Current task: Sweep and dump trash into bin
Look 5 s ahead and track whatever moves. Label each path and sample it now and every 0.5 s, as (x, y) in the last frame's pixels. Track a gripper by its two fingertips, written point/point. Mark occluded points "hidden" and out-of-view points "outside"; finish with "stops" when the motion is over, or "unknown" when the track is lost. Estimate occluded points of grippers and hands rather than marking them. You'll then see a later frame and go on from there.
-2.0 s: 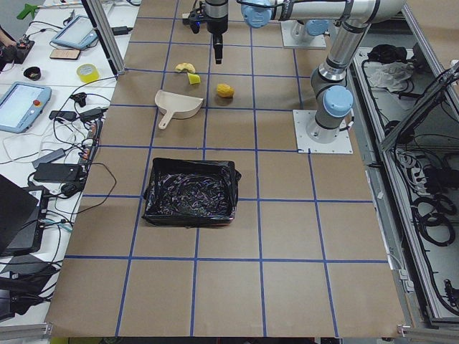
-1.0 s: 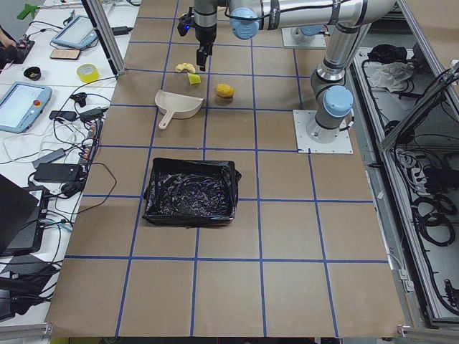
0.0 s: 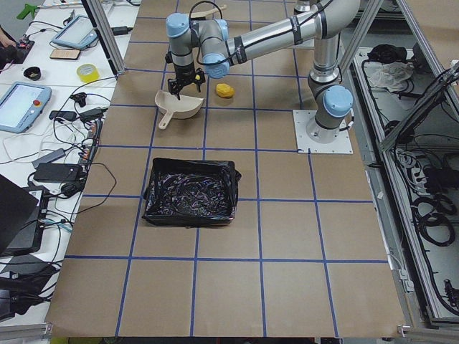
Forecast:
beige brush with black bristles: (198, 17) (198, 17) (198, 17) (198, 16) (198, 16) (197, 16) (195, 25) (192, 35) (193, 45) (195, 56) (194, 66)
robot's left gripper: (178, 100)/(197, 93) (164, 106)/(184, 105) (161, 110)/(180, 112) (162, 117)/(181, 117) (163, 118)/(181, 119) (165, 120)/(182, 120) (171, 120)/(179, 120) (176, 120)/(177, 120) stops
robot's right gripper: outside (214, 4)/outside (217, 10)/(213, 4) (220, 15)/(216, 9) (219, 15)/(217, 12) (217, 13)/(216, 11) (212, 22)/(211, 20) (213, 38)/(213, 36) (215, 51)/(215, 49) (214, 61)/(215, 58) (217, 68)/(218, 65)

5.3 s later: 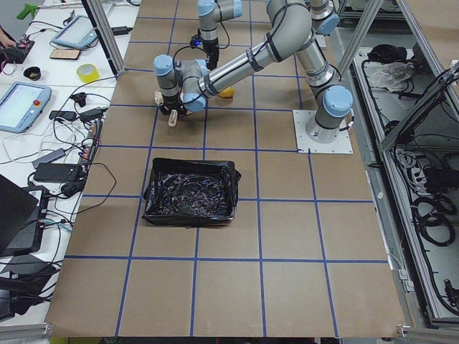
beige brush with black bristles: (194, 72) hidden hidden hidden hidden hidden (203, 86) (200, 77) (198, 68) (195, 68) (194, 73)
robot's right gripper: (215, 74)/(216, 72) (209, 86)/(211, 83) (205, 91)/(208, 89) (203, 90)/(207, 88) (206, 91)/(210, 89) (213, 95)/(217, 93) (223, 89)/(226, 87) (226, 80)/(228, 77) (218, 72)/(219, 68) (210, 66)/(210, 63) (212, 71)/(213, 68)

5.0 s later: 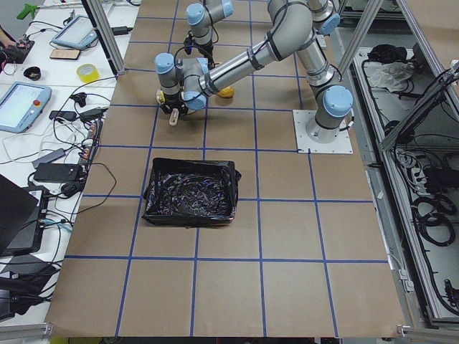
beige dustpan: (179, 102) (179, 102) (179, 102) (179, 103) (179, 103) (185, 110) (193, 119) (202, 119) (210, 117) (218, 115) (217, 115)
beige brush with black bristles: (194, 74) hidden hidden hidden (195, 72) (205, 70) (217, 68) hidden hidden hidden hidden
yellow sponge wedge: (164, 97) (164, 97) (164, 97) (164, 97) (164, 97) (171, 104) (179, 113) (187, 113) (196, 112) (204, 110) (202, 110)
robot's left gripper: (178, 117)/(179, 117) (178, 117)/(179, 117) (178, 117)/(179, 117) (178, 117)/(180, 117) (177, 118)/(179, 118) (176, 127)/(178, 127) (187, 136)/(189, 136) (208, 133)/(210, 133) (218, 133)/(220, 133) stops
robot's right gripper: (213, 72)/(213, 68) (217, 79)/(218, 76) (217, 89)/(218, 85) (213, 93)/(215, 90) (213, 74)/(214, 71) (224, 61)/(225, 58) (237, 69)/(238, 66) (248, 81)/(250, 78) (256, 89)/(258, 85) (252, 98)/(253, 95) (250, 102)/(251, 99)

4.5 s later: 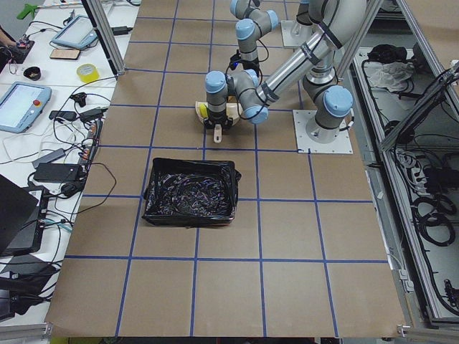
beige brush with black bristles: hidden hidden (229, 93) (229, 91) (226, 90) (221, 87) (216, 86) (214, 89) (211, 92) (209, 95) (213, 97)
robot's right gripper: (252, 97)/(254, 94) (250, 102)/(251, 99) (250, 102)/(252, 99) (252, 100)/(254, 96) (254, 91)/(256, 88) (250, 88)/(250, 84) (240, 85)/(239, 80) (233, 87)/(232, 83) (228, 93)/(228, 89) (233, 98)/(233, 93) (239, 102)/(239, 98)

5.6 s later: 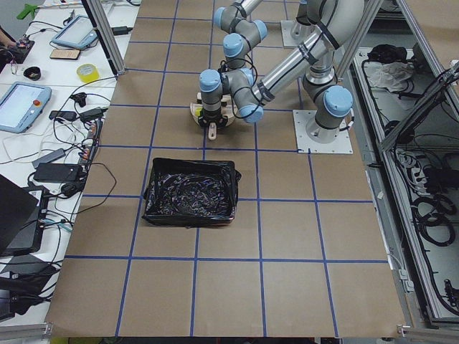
beige dustpan: (212, 115) (212, 113) (211, 112) (210, 112) (201, 116) (192, 121) (193, 155) (197, 184) (207, 196) (196, 184) (183, 169)
beige brush with black bristles: (217, 98) (216, 93) (214, 88) (207, 67) (200, 42) (194, 16) (191, 13) (190, 11) (191, 13) stops
orange-yellow potato: hidden hidden (205, 105) (204, 104) (194, 105) (183, 107) (186, 140) (188, 168) (189, 181) (186, 180) (183, 177)
pale croissant: hidden hidden hidden hidden hidden (189, 120) (195, 153) (199, 180) (197, 191) stops
yellow sponge wedge: (199, 112) (198, 111) (197, 109) (196, 110) (187, 115) (177, 120) (181, 156) (184, 185) (184, 193) (181, 200) (178, 206)
robot's left gripper: (213, 131)/(215, 131) (213, 129)/(214, 129) (212, 128)/(214, 128) (211, 128)/(213, 128) (208, 135)/(210, 135) (201, 140)/(203, 140) (209, 171)/(211, 170) (222, 200)/(224, 198) (219, 209)/(222, 208) (206, 197)/(208, 196) (193, 189)/(196, 188)
robot's right gripper: (243, 103)/(244, 99) (242, 98)/(242, 94) (241, 92)/(240, 87) (233, 72)/(233, 68) (223, 43)/(223, 39) (215, 16)/(215, 13) (209, 8)/(209, 5) (210, 13)/(210, 11) stops

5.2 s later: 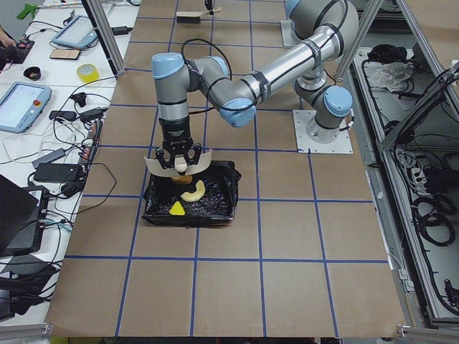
beige dustpan: (179, 164) (176, 142) (174, 120) (172, 98) (174, 101) (177, 106) stops
robot's left gripper: (185, 181)/(188, 181) (164, 136)/(166, 136) (165, 115)/(167, 115) (170, 114)/(172, 114) (173, 118)/(175, 118) (174, 120)/(176, 120) (168, 118)/(182, 119) (168, 107)/(183, 107) (178, 84)/(195, 78) (196, 70)/(208, 56) (213, 62)/(217, 49)
robot's right gripper: (212, 16)/(212, 14) (212, 17)/(213, 15) (212, 17)/(212, 10) (211, 11)/(212, 2) outside outside outside stops

